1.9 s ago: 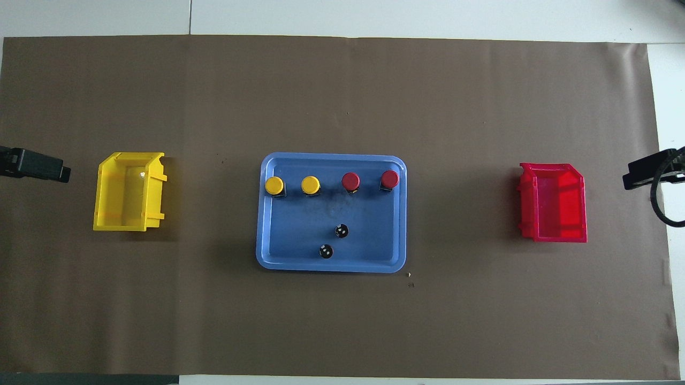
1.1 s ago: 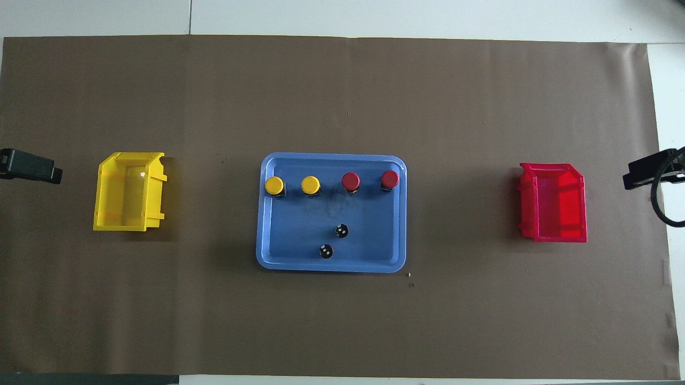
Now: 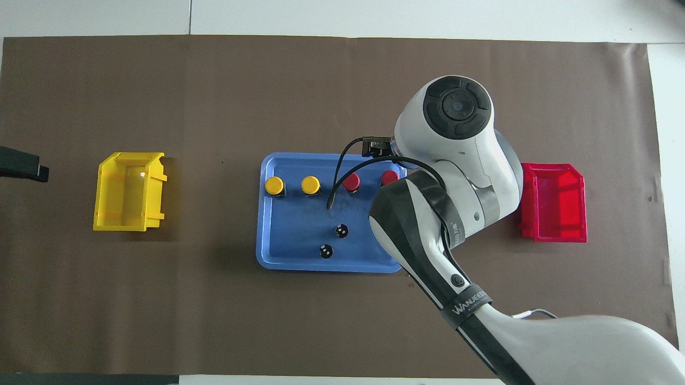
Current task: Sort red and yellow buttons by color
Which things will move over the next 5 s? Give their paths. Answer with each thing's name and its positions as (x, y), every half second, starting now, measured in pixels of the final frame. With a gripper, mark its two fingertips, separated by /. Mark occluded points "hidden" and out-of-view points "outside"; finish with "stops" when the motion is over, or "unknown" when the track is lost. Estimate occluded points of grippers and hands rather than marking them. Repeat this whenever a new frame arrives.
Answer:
red button: (390, 180) (390, 180) hidden hidden hidden (585, 211) (567, 214) (558, 215) (558, 216) (558, 216) hidden
yellow button: (275, 186) (275, 186) (275, 186) (275, 186) (275, 186) (275, 186) (275, 186) hidden (263, 175) (148, 163) (112, 177)
robot's left gripper: (40, 174)/outside (42, 174)/outside (35, 173)/outside (31, 169)/outside (164, 165)/(112, 170) (272, 182)/(235, 189) (284, 183)/(251, 189) (285, 179)/(268, 183) (272, 169)/(255, 173) (160, 157)/(140, 160) (117, 175)/(98, 177)
robot's right gripper: (422, 159)/(378, 155) (415, 170)/(380, 168) (405, 179)/(375, 177) (399, 181)/(382, 180) (487, 163)/(466, 163) (601, 212)/(581, 214) (581, 215)/(563, 218) (569, 214)/(552, 217) (573, 215)/(547, 218) (586, 195)/(553, 200) (415, 157)/(379, 153)

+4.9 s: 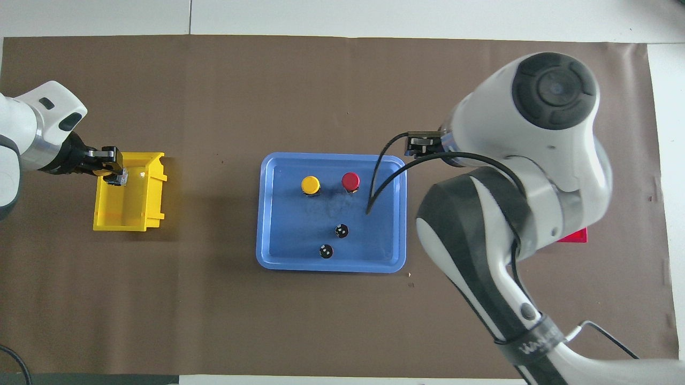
red button: (351, 182) hidden hidden hidden hidden hidden (559, 170) (556, 176) (553, 182) (551, 187) (551, 188)
yellow button: (110, 172) (118, 195) (123, 207) (126, 210) (126, 211) (126, 211) hidden hidden (126, 211) stops
yellow button: (310, 186) (310, 186) (310, 186) (310, 186) (310, 186) (310, 186) hidden hidden hidden hidden (177, 150)
robot's left gripper: (118, 168)/(98, 170) (128, 197)/(110, 199) (139, 206)/(122, 208) (140, 204)/(117, 207) (122, 182)/(78, 185) (173, 155)/(123, 157) (322, 182)/(281, 190) (326, 181)/(289, 188) (321, 181)/(297, 186) (306, 170)/(289, 176) (162, 138)/(142, 140)
robot's right gripper: (457, 155)/(419, 153) (366, 162)/(336, 159) (367, 170)/(340, 168) (363, 183)/(338, 182) (369, 171)/(352, 169) (518, 148)/(496, 148) (582, 167)/(563, 169) (579, 175)/(560, 177) (567, 183)/(549, 186) (563, 186)/(545, 188) (574, 185)/(543, 189)

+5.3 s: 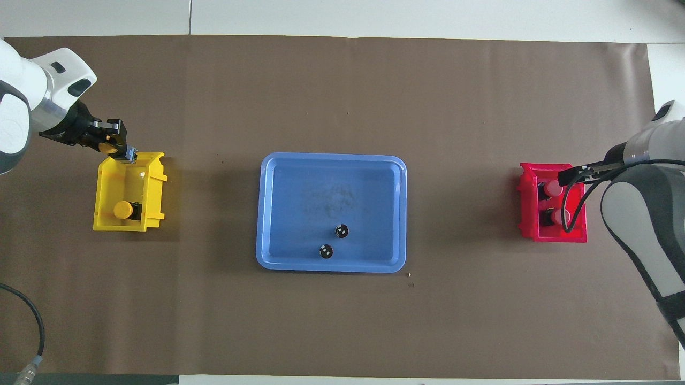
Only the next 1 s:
yellow button: (116, 151) (120, 168) (127, 174)
robot's left gripper: (121, 146)/(101, 146) (120, 163)/(102, 164) (133, 170)/(116, 170)
robot's right gripper: (600, 174)/(563, 180) outside/(631, 170) outside/(660, 169)

